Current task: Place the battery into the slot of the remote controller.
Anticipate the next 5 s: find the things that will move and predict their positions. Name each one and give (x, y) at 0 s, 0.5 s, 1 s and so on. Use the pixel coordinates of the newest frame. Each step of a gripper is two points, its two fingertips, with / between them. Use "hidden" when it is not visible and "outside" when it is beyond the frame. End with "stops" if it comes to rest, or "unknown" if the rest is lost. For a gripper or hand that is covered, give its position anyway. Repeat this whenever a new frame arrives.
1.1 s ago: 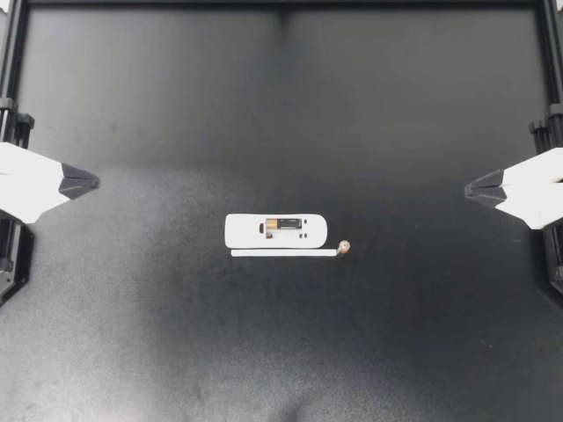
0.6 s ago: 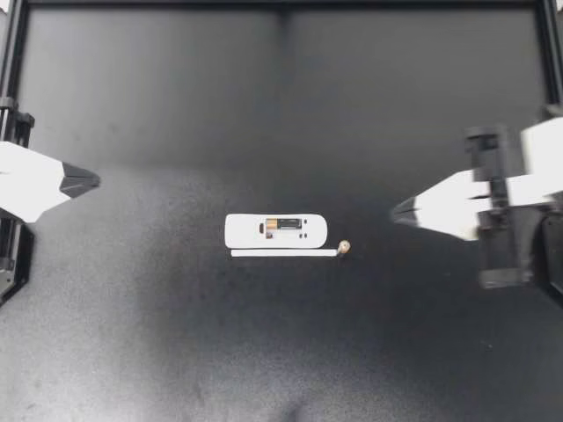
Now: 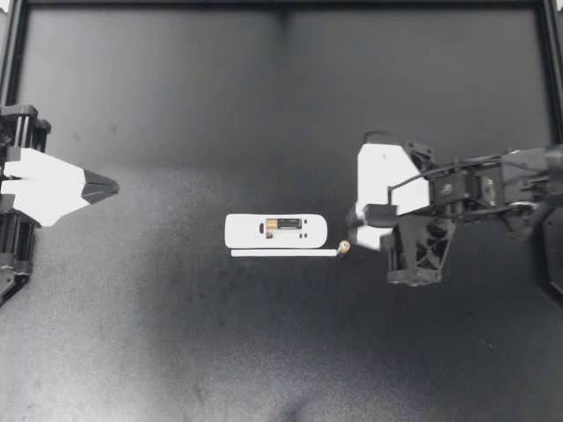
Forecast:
black and copper battery: (343, 248) (343, 248) (343, 248) hidden hidden (314, 235) (304, 222) (296, 227) (296, 230) (288, 232) (286, 233)
robot's left gripper: (105, 191)/(105, 191) (106, 191)/(106, 191) (107, 192)/(107, 192) (107, 192)/(107, 192) (108, 192)/(108, 192) (176, 210)/(176, 210) (214, 220)/(214, 220) (230, 226)/(230, 226) stops
robot's right gripper: (355, 243)/(355, 210) (347, 258)/(347, 216) (345, 262)/(345, 222) (343, 258)/(343, 228) (343, 251)/(343, 234) (318, 239)/(318, 223) (314, 227)/(315, 211) (305, 232)/(306, 216) (303, 234)/(304, 219) (299, 237)/(300, 222) (292, 244)/(295, 208)

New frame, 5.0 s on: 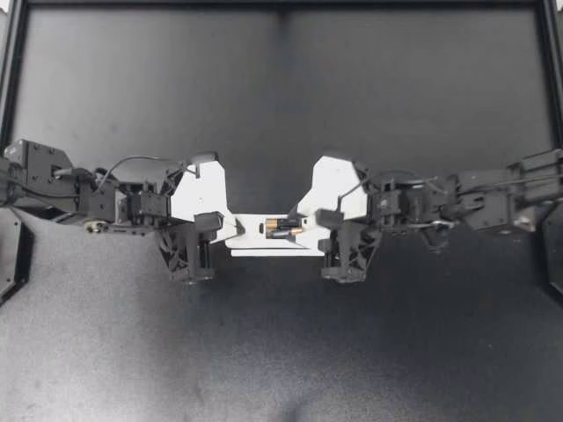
robot's left gripper: (230, 230)/(230, 230) (228, 231)/(228, 231) (228, 231)/(228, 231) (228, 231)/(228, 231) (228, 231)/(228, 231) (244, 227)/(244, 227) (280, 232)/(280, 232) (280, 232)/(280, 232) (263, 210)/(263, 210) (241, 202)/(241, 202) (239, 203)/(239, 203)
robot's right gripper: (292, 244)/(295, 208) (319, 215)/(330, 212) (317, 223)/(318, 223) (308, 226)/(310, 226) (303, 231)/(304, 230) (314, 226)/(315, 226) (342, 206)/(343, 205) (339, 203)/(340, 201) (329, 194)/(330, 191) (325, 201)/(325, 199) (323, 207)/(323, 204)

